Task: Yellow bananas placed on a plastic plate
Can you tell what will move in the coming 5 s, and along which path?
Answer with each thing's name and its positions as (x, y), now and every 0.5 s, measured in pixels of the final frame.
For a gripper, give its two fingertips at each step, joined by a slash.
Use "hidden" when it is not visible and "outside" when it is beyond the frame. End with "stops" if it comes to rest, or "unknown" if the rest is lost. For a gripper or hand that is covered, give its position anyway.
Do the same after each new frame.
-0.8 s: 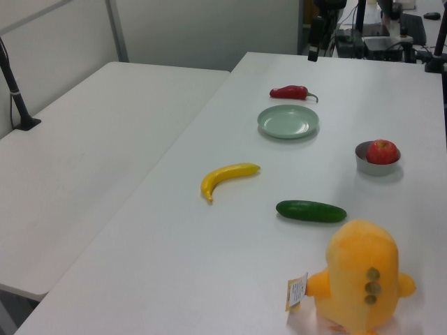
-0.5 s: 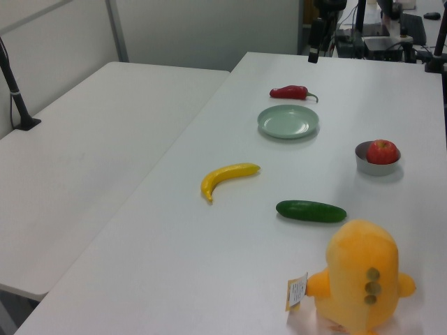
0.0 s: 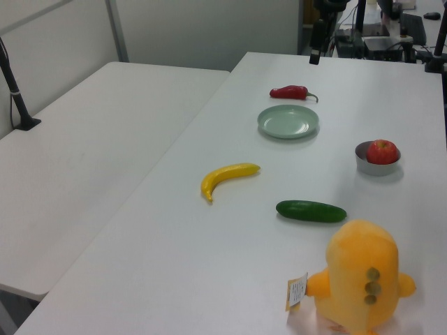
yellow banana: (226, 174) (226, 174) (226, 174) (226, 174) (226, 174) (226, 174) (226, 174) (226, 173) (224, 172) (221, 165) (222, 126)
gripper: (322, 53)/(314, 64) (319, 59)/(320, 71) (309, 72)/(311, 85) (280, 90)/(281, 105) (256, 113)/(255, 129) (246, 140)/(245, 160) (242, 160)/(240, 181) (240, 168)/(239, 179) (239, 170)/(239, 177) (236, 163)/(235, 170) (235, 135)/(233, 141)

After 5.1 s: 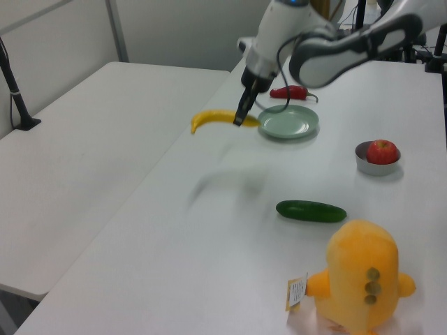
yellow banana: (222, 117) (251, 83) (284, 81) (292, 99) (290, 105) (287, 114) stops
gripper: (239, 120)/(236, 126) (266, 83)/(262, 88) (298, 79)/(296, 84) (306, 99)/(305, 104) (303, 104)/(301, 110) (306, 97)/(301, 111) (312, 80)/(301, 93) (340, 42)/(324, 54) (362, 37)/(346, 48) (352, 45)/(339, 55) (329, 51)/(322, 62)

